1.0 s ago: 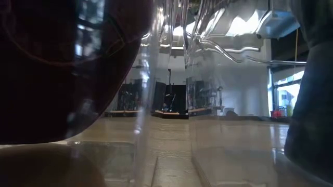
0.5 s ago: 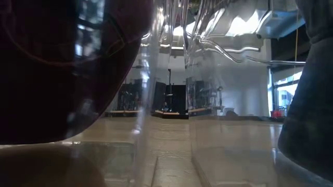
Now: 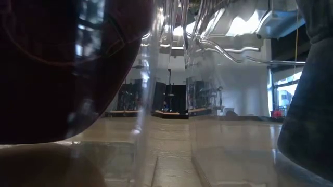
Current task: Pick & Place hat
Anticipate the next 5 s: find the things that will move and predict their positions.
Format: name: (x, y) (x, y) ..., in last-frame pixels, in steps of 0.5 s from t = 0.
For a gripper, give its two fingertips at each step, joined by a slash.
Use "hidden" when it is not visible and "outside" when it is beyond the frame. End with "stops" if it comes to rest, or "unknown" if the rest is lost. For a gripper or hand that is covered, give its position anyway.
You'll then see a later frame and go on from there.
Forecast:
black robot gripper: outside outside outside (276, 0)/(273, 7) (271, 8)/(268, 17) (265, 17)/(262, 29) (263, 25)/(261, 37) (262, 32)/(260, 43) (261, 39)/(259, 49) (261, 53)/(260, 61) (263, 52)/(261, 60)

